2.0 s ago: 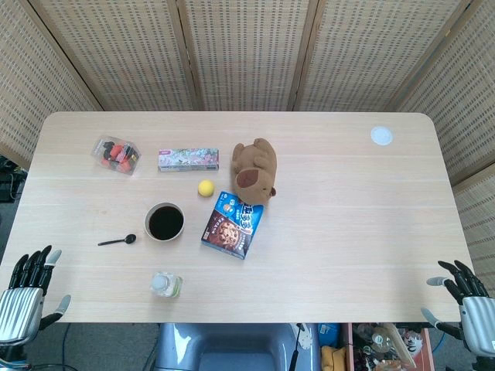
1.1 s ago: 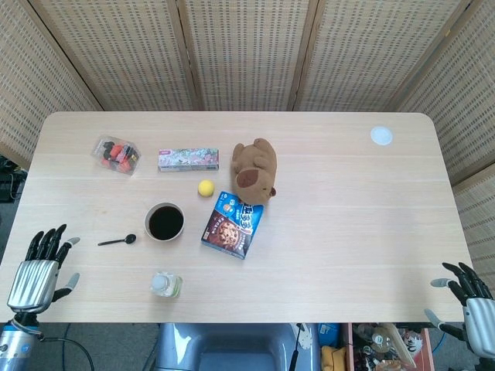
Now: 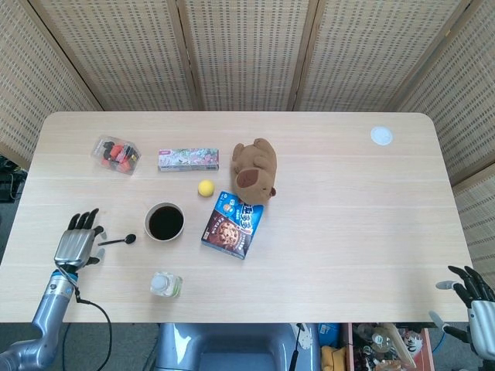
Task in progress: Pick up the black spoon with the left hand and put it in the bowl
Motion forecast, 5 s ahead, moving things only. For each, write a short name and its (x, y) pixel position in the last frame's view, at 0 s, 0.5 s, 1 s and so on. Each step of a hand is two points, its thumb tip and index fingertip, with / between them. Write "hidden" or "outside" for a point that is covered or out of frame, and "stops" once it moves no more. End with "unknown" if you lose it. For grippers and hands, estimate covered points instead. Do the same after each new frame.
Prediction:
black spoon: (119, 240) (119, 240) (119, 240) (119, 240) (119, 241) (119, 242) (119, 241) (115, 233) (122, 218) (140, 215) (151, 217)
left robot hand: (103, 250)/(104, 237) (104, 247)/(106, 236) (106, 246)/(108, 238) (106, 245)/(108, 239) (106, 245)/(108, 240) (107, 246)/(108, 241) (107, 244)/(108, 239) (101, 235)/(103, 230) (108, 216)/(110, 212) (132, 211)/(135, 207) (146, 211)/(149, 207)
right robot hand: (431, 312)/(437, 285) (431, 313)/(438, 286) (434, 314)/(440, 287) (435, 315)/(441, 288) (436, 316)/(443, 289) (438, 317)/(445, 291) stops

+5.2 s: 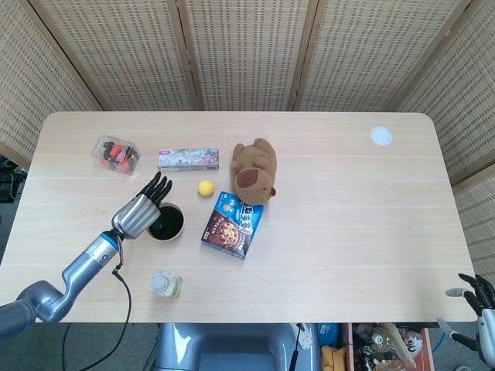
left robot hand: (148, 211)/(151, 206) (151, 210)/(154, 206) (162, 212)/(165, 207) (158, 207)/(161, 202) (161, 211)/(164, 206) (162, 207)/(165, 203) (155, 209)/(159, 205) (164, 213)/(167, 209) (158, 209)/(161, 204) (155, 209)/(166, 195) (145, 213)/(161, 188)

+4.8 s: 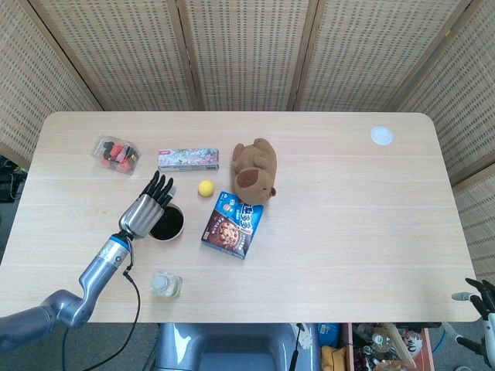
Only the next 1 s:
left robot hand: (157, 210)/(174, 189) (126, 216)/(141, 186) (92, 245)/(94, 206)
right robot hand: (444, 322)/(452, 296) (440, 319)/(448, 292) (434, 315)/(441, 288)

